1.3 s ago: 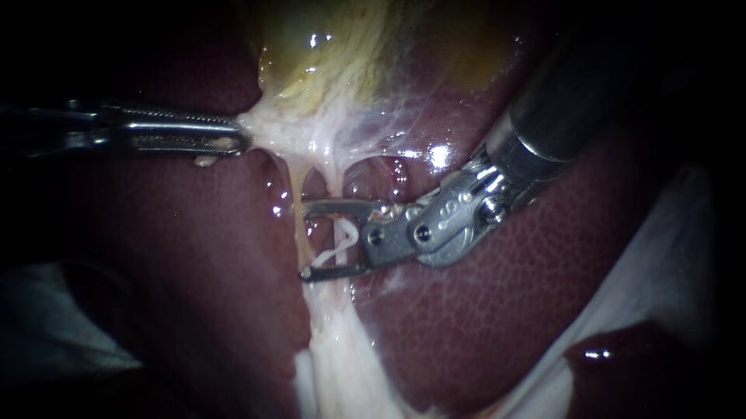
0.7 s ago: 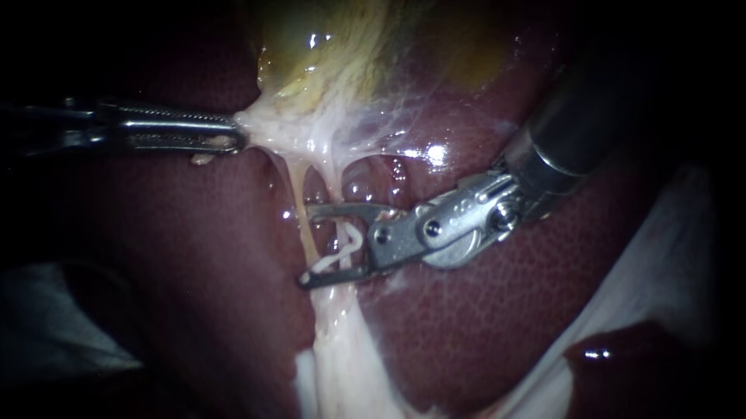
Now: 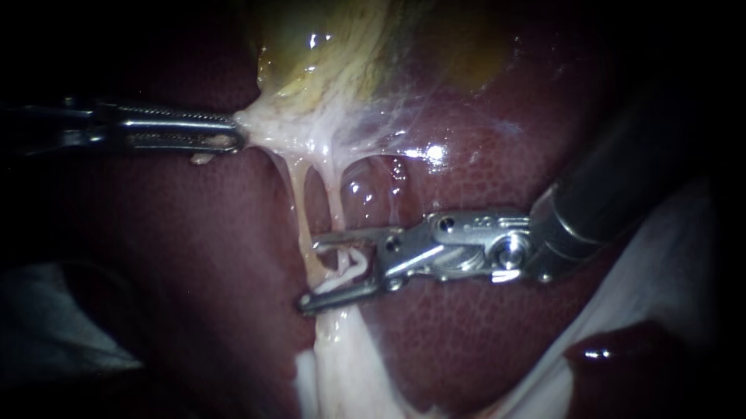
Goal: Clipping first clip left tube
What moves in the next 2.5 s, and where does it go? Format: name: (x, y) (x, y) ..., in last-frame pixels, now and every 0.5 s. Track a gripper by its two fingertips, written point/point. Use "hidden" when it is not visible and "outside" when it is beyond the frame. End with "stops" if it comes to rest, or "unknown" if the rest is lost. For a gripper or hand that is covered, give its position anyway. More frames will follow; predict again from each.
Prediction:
white surgical clip: (340, 269) (333, 281) (318, 295) (307, 301) (309, 310) (310, 315)
right gripper: (310, 246)/(298, 306) (294, 261)/(293, 316) (271, 278)/(276, 331) (257, 284)/(263, 336) (258, 294)/(266, 348) (262, 306)/(267, 343)

